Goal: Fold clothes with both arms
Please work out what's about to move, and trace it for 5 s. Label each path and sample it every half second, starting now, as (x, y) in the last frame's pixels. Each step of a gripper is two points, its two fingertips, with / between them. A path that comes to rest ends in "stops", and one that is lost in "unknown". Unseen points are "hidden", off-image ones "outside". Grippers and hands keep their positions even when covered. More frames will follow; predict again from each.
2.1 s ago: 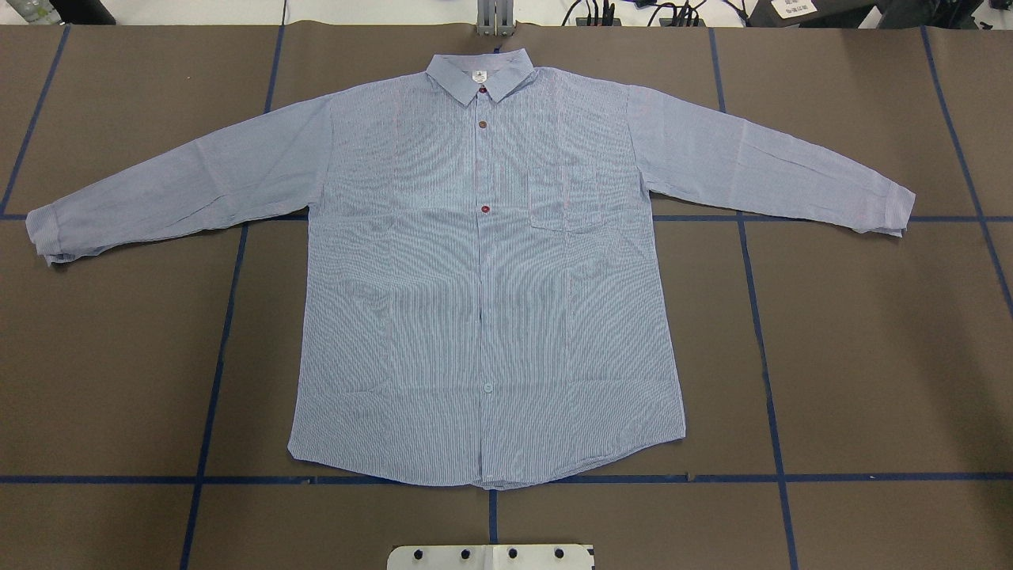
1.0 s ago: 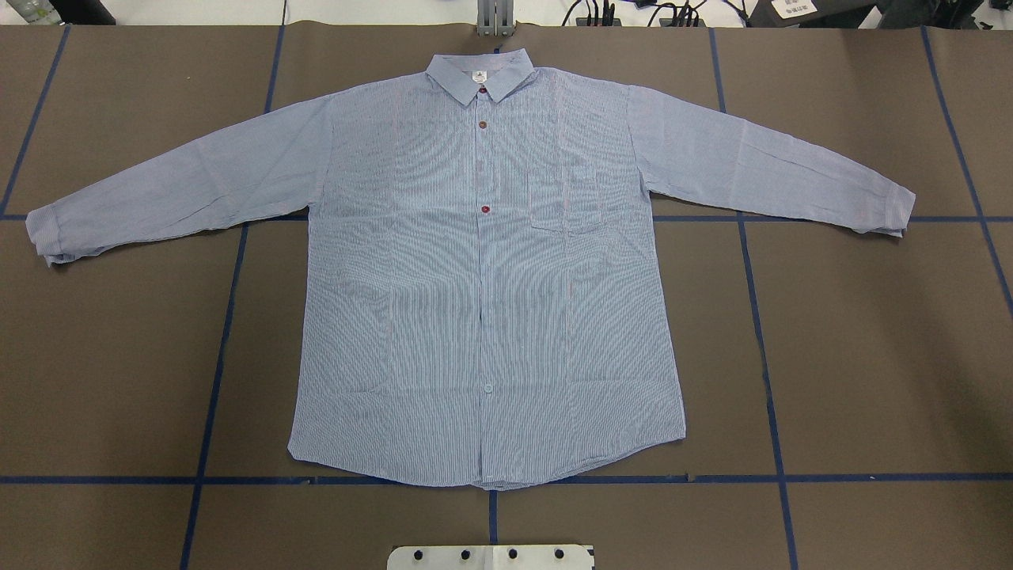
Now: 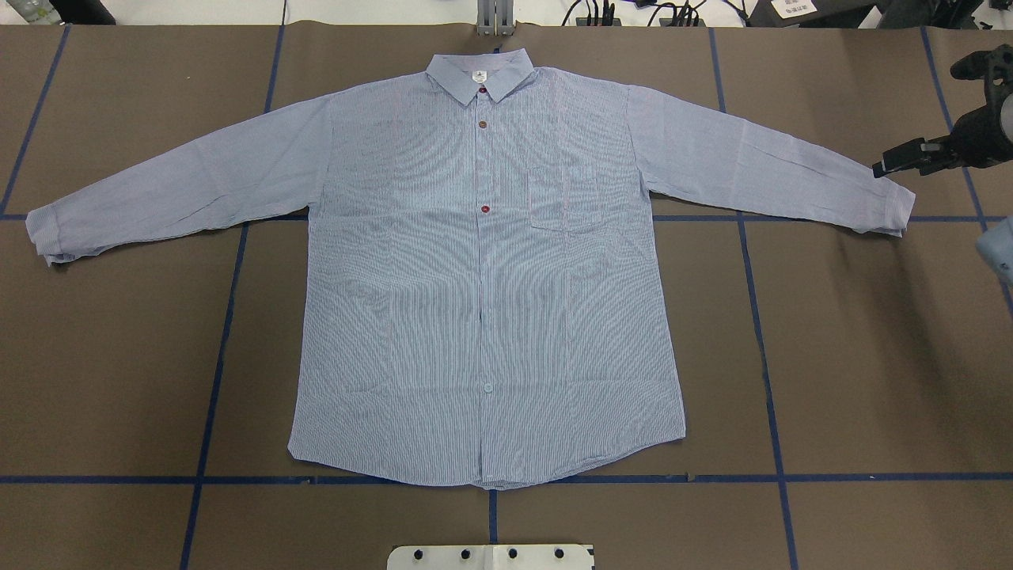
light blue striped shirt: (478, 256) (478, 256) (478, 256) (478, 256) (479, 256) (477, 256) (470, 257) (460, 259) (452, 262) stops
robot's right gripper: (874, 172)/(919, 170) (879, 192)/(915, 191) (882, 214)/(914, 214) (876, 225)/(905, 223) (881, 223)/(886, 223) (852, 193)/(854, 193) (754, 131)/(756, 131) (586, 127)/(588, 128) (477, 149)/(479, 149) (432, 179)/(435, 179) (384, 189)/(408, 188)

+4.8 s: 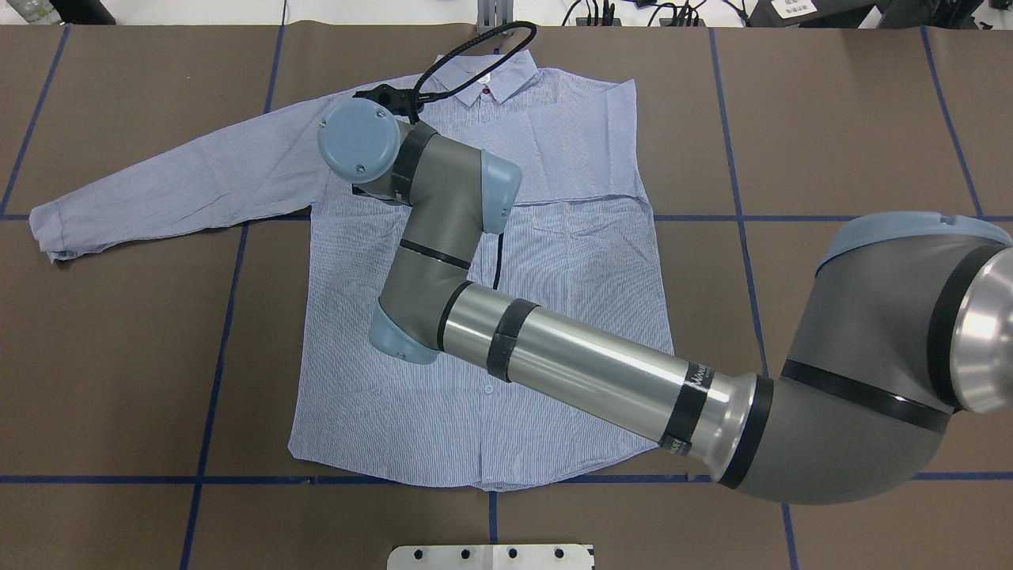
robot's left gripper: outside outside outside outside outside outside outside/(0, 221) outside/(24, 231) (21, 230)/(68, 235) (37, 240)/(82, 245) (42, 245)/(80, 248)
robot's right gripper: (406, 193)/(415, 192) (354, 171)/(411, 170) (416, 117)/(477, 114) (543, 98)/(604, 87) (734, 124)/(791, 101) (904, 196)/(960, 171) (972, 229)/outside stops

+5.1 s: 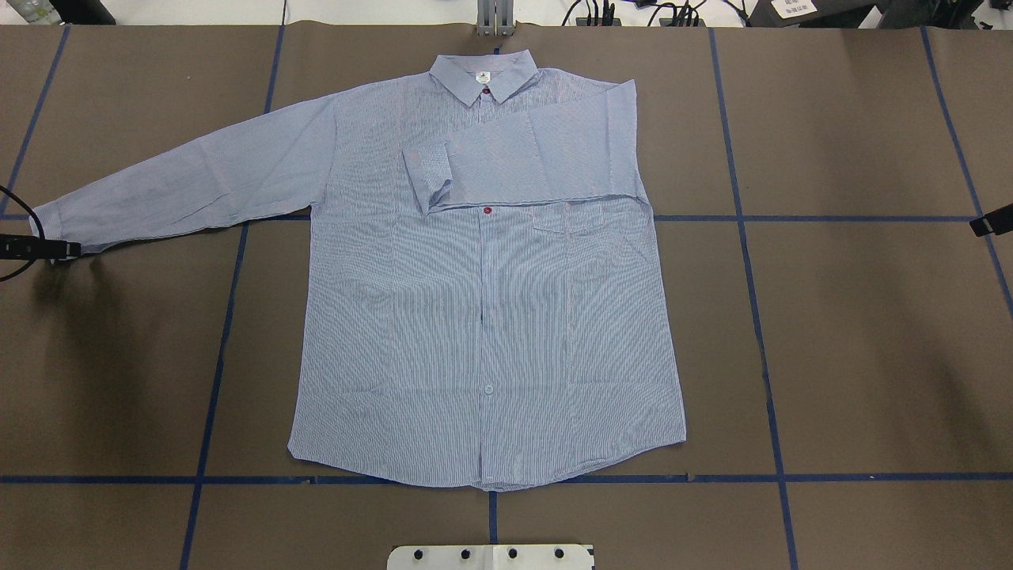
light blue striped shirt: (448, 264) (448, 264) (448, 264) (457, 266) (466, 268) (475, 272) (484, 276) stops
robot's left gripper: (43, 246)/(80, 249) (54, 249)/(78, 251) (77, 255)/(80, 255) (109, 223)/(113, 223) (213, 161)/(217, 161) (375, 171)/(379, 170) (470, 141)/(475, 139) (520, 176)/(524, 174) (540, 228)/(585, 209) (530, 228)/(588, 207) (468, 184)/(522, 168)

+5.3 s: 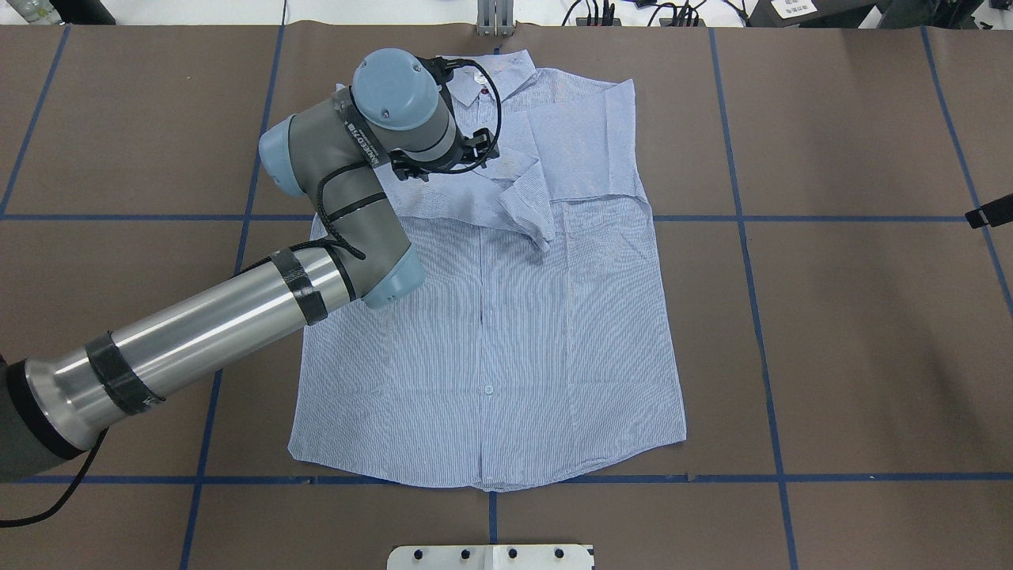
robot's left gripper: (432, 175)/(485, 163) (435, 194)/(487, 185) (477, 218)/(531, 210) (537, 218)/(595, 206) (548, 228)/(606, 215) (503, 249)/(563, 239) (425, 274)/(489, 267) (327, 316)/(394, 315) (279, 384)/(345, 385) (265, 414)/(329, 414) (268, 421)/(326, 422)
robot's right gripper: (970, 221)/outside (970, 221)/outside (971, 222)/outside (971, 223)/outside (970, 219)/outside (944, 212)/(1005, 200) (846, 253)/(910, 249) (745, 341)/(812, 345) (704, 417)/(771, 421) (700, 426)/(768, 430) (701, 425)/(768, 428)

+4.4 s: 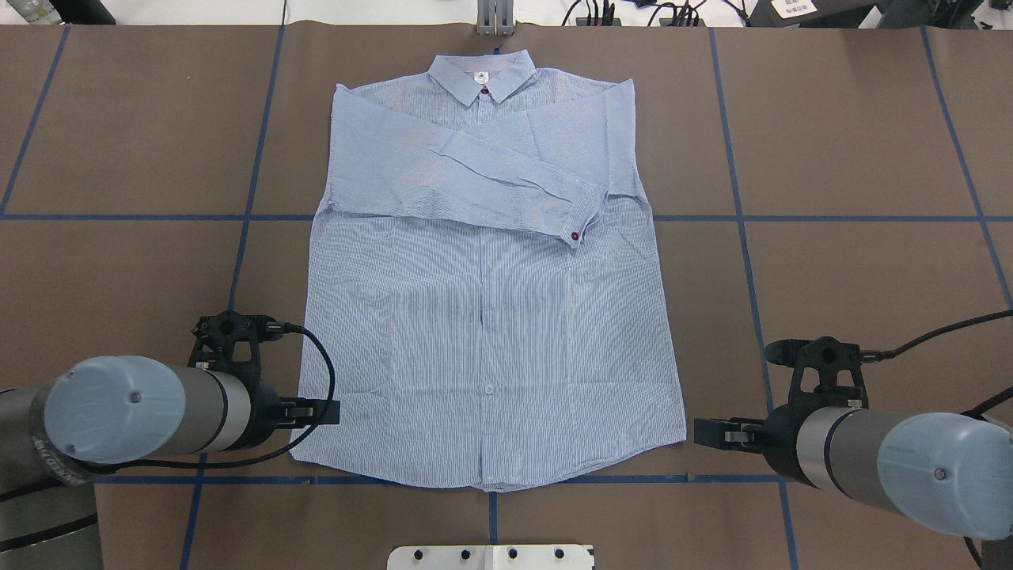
robot's left gripper: (267, 412)/(331, 412) (266, 420)/(326, 420) (279, 426)/(321, 427) (283, 432)/(319, 433) (285, 434)/(316, 434) (286, 439)/(315, 440) (293, 449)/(313, 449) (303, 450)/(303, 450) (285, 455)/(286, 455) stops
robot's right gripper: (700, 426)/(768, 430) (701, 425)/(768, 429) (701, 424)/(768, 428) (702, 423)/(769, 427) (702, 423)/(769, 427) (704, 424)/(771, 428) (705, 424)/(772, 427) (704, 425)/(772, 428) (705, 425)/(772, 429) (701, 434)/(768, 440) (685, 443)/(723, 448)

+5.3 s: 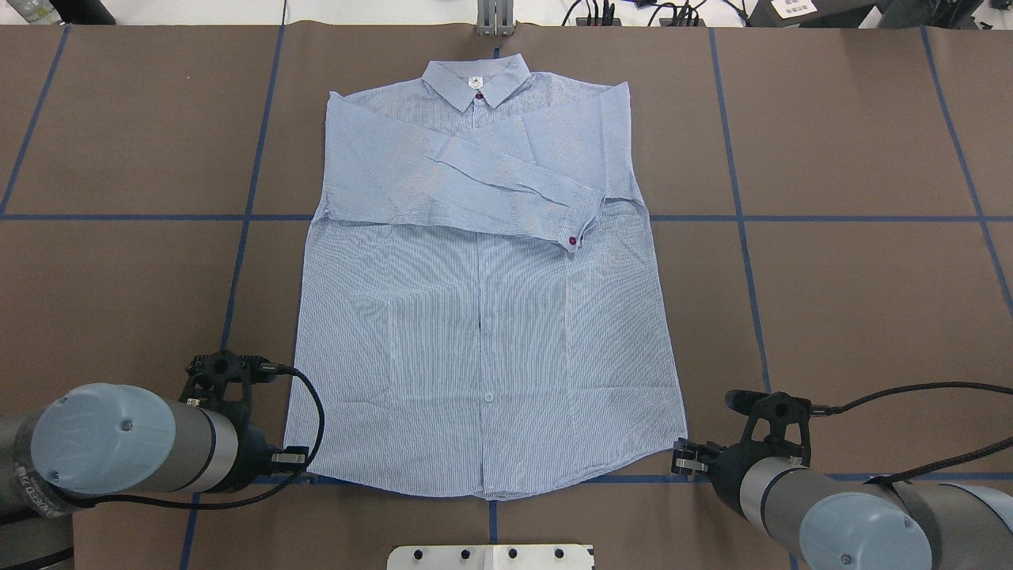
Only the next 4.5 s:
light blue striped shirt: (483, 287) (483, 287) (483, 287) (483, 287) (483, 287) (483, 287) (485, 298) (493, 336) (503, 378) (494, 314)
robot's left gripper: (287, 462)/(287, 462) (287, 462)/(288, 462) (288, 461)/(288, 461) (288, 462)/(288, 462) (288, 462)/(288, 462) (288, 462)/(288, 462) (292, 462)/(293, 462) (293, 477)/(294, 477) (265, 533)/(266, 533) (290, 383)/(291, 383)
robot's right gripper: (678, 444)/(706, 447) (678, 444)/(699, 446) (676, 447)/(695, 448) (676, 447)/(693, 448) (672, 445)/(688, 446) (669, 444)/(680, 444) (674, 439)/(674, 439) (693, 461)/(693, 461) (747, 482)/(747, 482) (684, 363)/(684, 363)

